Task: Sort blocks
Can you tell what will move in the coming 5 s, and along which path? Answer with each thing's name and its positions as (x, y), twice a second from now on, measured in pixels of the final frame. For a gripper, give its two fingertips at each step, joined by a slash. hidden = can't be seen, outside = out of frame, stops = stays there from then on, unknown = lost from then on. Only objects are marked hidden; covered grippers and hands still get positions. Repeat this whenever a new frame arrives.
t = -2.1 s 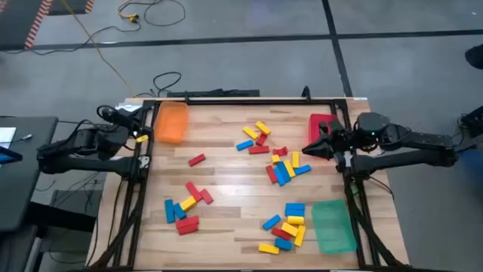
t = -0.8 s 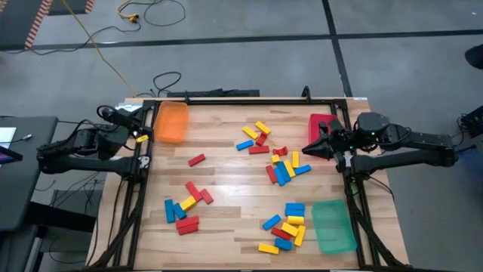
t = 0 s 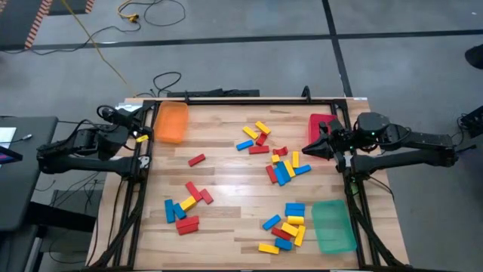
robot's right gripper: (302, 153)/(301, 151) (302, 153)/(301, 151) (302, 153)/(301, 151) (302, 153)/(301, 151) (302, 152)/(301, 150) (300, 147)/(299, 145) (295, 149)/(294, 147) (283, 148)/(283, 146) (280, 140)/(280, 138) stops

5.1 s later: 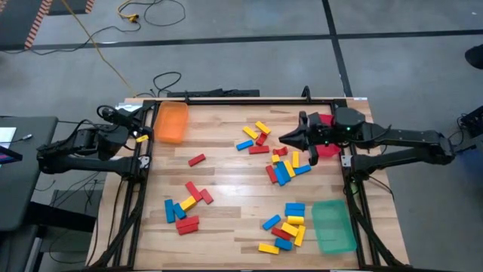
robot's right gripper: (279, 141)/(278, 139) (271, 140)/(271, 137) (261, 138)/(261, 135) (249, 142)/(249, 140) (253, 149)/(253, 147) (261, 161)/(261, 158) (270, 166)/(269, 164) (282, 153)/(283, 150) (297, 145)/(300, 135) (300, 152)/(305, 142) (286, 155)/(291, 146)

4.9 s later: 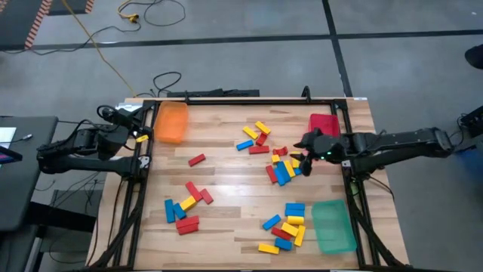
robot's right gripper: (289, 155)/(293, 146) (265, 162)/(268, 152) (256, 157)/(258, 146) (254, 152)/(257, 141) (248, 158)/(250, 146) (256, 168)/(258, 156) (263, 163)/(267, 153) (272, 153)/(278, 143) (271, 164)/(272, 154) (273, 161)/(274, 151) (274, 160)/(274, 154)

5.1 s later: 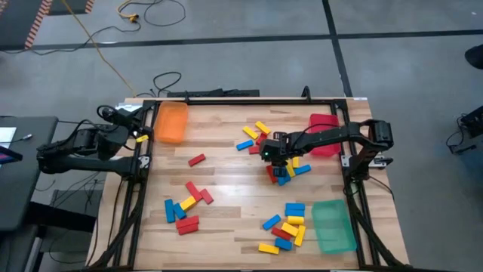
robot's right gripper: (274, 161)/(274, 153) (270, 161)/(271, 150) (275, 160)/(277, 149) (273, 160)/(274, 152) (270, 160)/(271, 153) (298, 143)/(300, 137) (317, 129)/(322, 124) (317, 131)/(322, 127) (307, 129)/(313, 125) (306, 132)/(314, 125) (304, 130)/(313, 124)

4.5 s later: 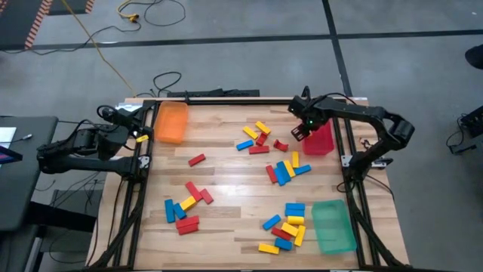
red rectangular block: (197, 160) (197, 160) (197, 160) (197, 160) (197, 160) (197, 160) (198, 160) (203, 162) (209, 163) (213, 164) (216, 165)
robot's left gripper: (143, 107)/(143, 107) (143, 107)/(143, 107) (146, 110)/(146, 110) (167, 137)/(167, 137) (177, 171)/(177, 171) (189, 166)/(190, 171) (189, 158)/(193, 166) (191, 161)/(194, 168) (195, 165)/(196, 169) (211, 164)/(211, 169) (217, 165)/(216, 170)
robot's right gripper: (306, 132)/(314, 125) (304, 130)/(313, 124) (293, 138)/(301, 130) (284, 156)/(290, 146) (281, 165)/(286, 154) (279, 168)/(283, 157) (279, 172)/(283, 160) (278, 174)/(281, 162) (266, 175)/(269, 162) (233, 174)/(234, 161) (224, 174)/(225, 160)

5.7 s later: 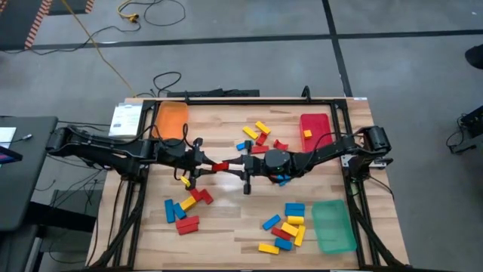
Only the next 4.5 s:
red rectangular block: (220, 167) (253, 180) (301, 199) (318, 212) (324, 212) hidden hidden hidden hidden hidden
robot's left gripper: (218, 166)/(217, 171) (214, 161)/(212, 175) (211, 164)/(210, 178) (211, 164)/(210, 178) (210, 165)/(210, 178) (210, 165)/(209, 178) (208, 166)/(208, 179) (208, 166)/(207, 180) (196, 169)/(195, 182) (193, 182)/(191, 195)
robot's right gripper: (223, 170)/(223, 165) (253, 183)/(253, 178) (300, 202)/(301, 197) (319, 219)/(321, 214) (322, 212)/(324, 208) (319, 211)/(322, 206) (316, 209)/(320, 202) (315, 208)/(320, 199) (314, 204)/(319, 194) (303, 195)/(308, 185)

